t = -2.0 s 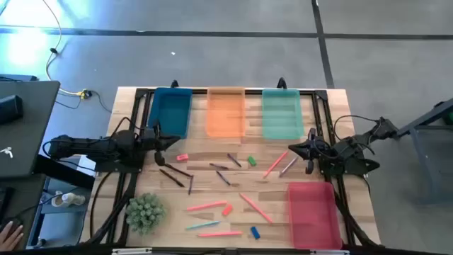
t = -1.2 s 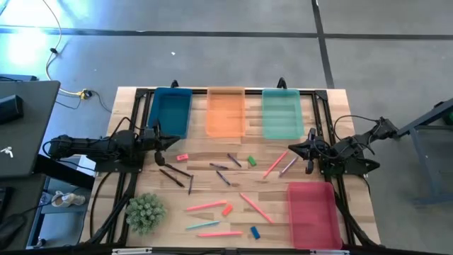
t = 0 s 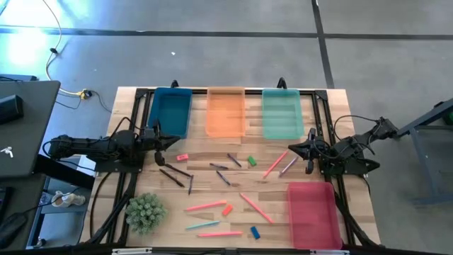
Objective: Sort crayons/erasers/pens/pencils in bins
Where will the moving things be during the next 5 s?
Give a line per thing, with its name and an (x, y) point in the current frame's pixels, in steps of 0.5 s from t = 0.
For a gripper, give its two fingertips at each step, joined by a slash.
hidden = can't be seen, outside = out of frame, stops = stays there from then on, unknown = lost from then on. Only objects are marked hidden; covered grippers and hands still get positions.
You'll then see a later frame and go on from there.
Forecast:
robot's left gripper: (180, 138)/(180, 138) (180, 138)/(180, 138) (180, 138)/(180, 138) (180, 137)/(180, 137) (179, 134)/(179, 134) (177, 131)/(177, 131) (174, 122)/(175, 124) (169, 114)/(169, 117) (170, 112)/(172, 117) (179, 127)/(181, 134) (182, 146)/(184, 154)
robot's right gripper: (288, 147)/(288, 147) (288, 147)/(288, 147) (288, 147)/(288, 147) (288, 147)/(288, 147) (288, 146)/(288, 146) (288, 146)/(288, 146) (289, 142)/(289, 142) (290, 139)/(290, 139) (292, 136)/(292, 136) stops

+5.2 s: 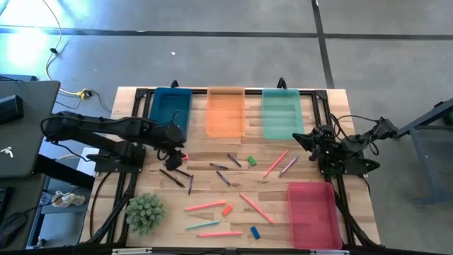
pink eraser: (183, 157) (183, 157) (183, 157) (183, 157) (183, 157) (183, 157) (183, 157) (186, 158) (189, 158) (192, 146) (196, 125)
robot's left gripper: (184, 148)/(186, 157) (184, 158)/(186, 166) (180, 155)/(182, 163) (182, 154)/(183, 161) (181, 154)/(182, 162) (181, 156)/(182, 161) (182, 157)/(182, 161) (183, 158)/(183, 161) (185, 160)/(186, 163) (200, 154)/(200, 157) (199, 121)/(200, 125)

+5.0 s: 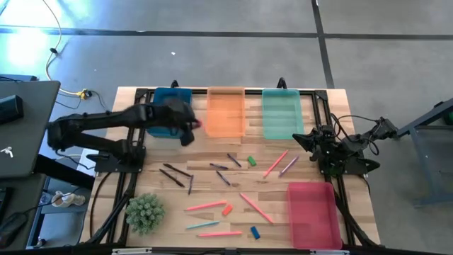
pink eraser: (196, 125) hidden hidden hidden hidden hidden (173, 115) (173, 115) hidden hidden (173, 115)
robot's left gripper: (199, 121)/(200, 125) (175, 98)/(177, 101) (169, 105)/(172, 108) (171, 111)/(173, 113) (171, 112)/(174, 114) (169, 111)/(175, 114) (173, 96)/(180, 100) (187, 106)/(192, 111) (186, 120)/(190, 126) (179, 117)/(183, 123) (178, 117)/(182, 123)
robot's right gripper: (292, 135)/(292, 135) (293, 133)/(293, 133) (300, 122)/(300, 122) (302, 119)/(302, 119) (293, 125)/(293, 125) (290, 138)/(290, 138) (285, 149)/(286, 145) (280, 152)/(281, 147) (274, 164)/(273, 158) (268, 174)/(266, 169) (267, 178)/(265, 173)

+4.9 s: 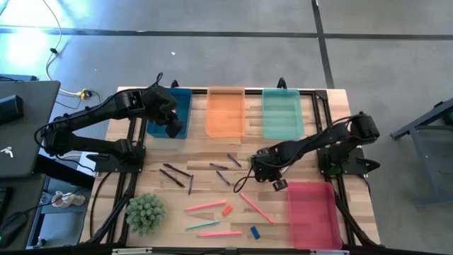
pink pen: hidden hidden hidden (277, 165) (275, 163) hidden hidden (271, 124) (279, 113) (283, 111) (284, 115)
robot's left gripper: (178, 117)/(182, 123) (178, 117)/(182, 123) (178, 117)/(182, 123) (178, 117)/(182, 123) (178, 117)/(182, 123) (178, 117)/(182, 123) (178, 117)/(182, 123) (178, 117)/(182, 123) (181, 112)/(185, 119) (181, 108)/(186, 114) (181, 108)/(186, 114)
robot's right gripper: (268, 178)/(265, 173) (267, 178)/(265, 173) (266, 175)/(266, 175) (266, 173)/(266, 173) (261, 170)/(261, 169) (250, 160)/(249, 160) (246, 143)/(246, 143) (251, 117)/(251, 117) (264, 99)/(265, 99) (269, 97)/(269, 97) (272, 101)/(272, 101)

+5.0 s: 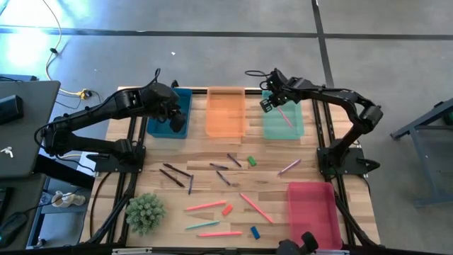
robot's left gripper: (181, 108)/(186, 114) (181, 105)/(187, 110) (183, 104)/(188, 109) (182, 103)/(188, 108) (182, 117)/(189, 120) (185, 144)/(192, 147) (184, 170)/(191, 174) (184, 179)/(192, 183) (188, 184)/(196, 187) stops
robot's right gripper: (272, 101)/(272, 101) (271, 104)/(272, 104) (270, 105)/(274, 103) (270, 96)/(275, 94) (269, 86)/(274, 84) (267, 92)/(271, 90) (263, 101)/(267, 98) (261, 106)/(265, 103) stops

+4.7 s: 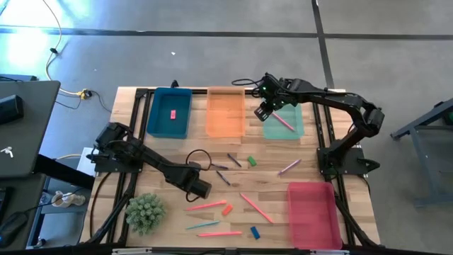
dark purple crayon: hidden hidden hidden hidden hidden (226, 140) (221, 119) (220, 103) (221, 105) (222, 112) (224, 116)
robot's left gripper: (188, 185)/(195, 188) (191, 186)/(195, 187) (194, 186)/(195, 187) (196, 186)/(197, 187) (209, 174)/(209, 175) (224, 147)/(224, 147) (222, 114)/(223, 114) (221, 105)/(222, 105) (220, 104)/(220, 105) (222, 115)/(222, 115) (222, 114)/(224, 116)
robot's right gripper: (263, 109)/(267, 105) (263, 109)/(267, 105) (263, 109)/(267, 105) (263, 109)/(267, 105) (264, 107)/(267, 104) (268, 97)/(272, 94) (267, 93)/(271, 90) (261, 86)/(265, 82) (262, 86)/(266, 83) (262, 86)/(266, 83) (262, 93)/(267, 90)

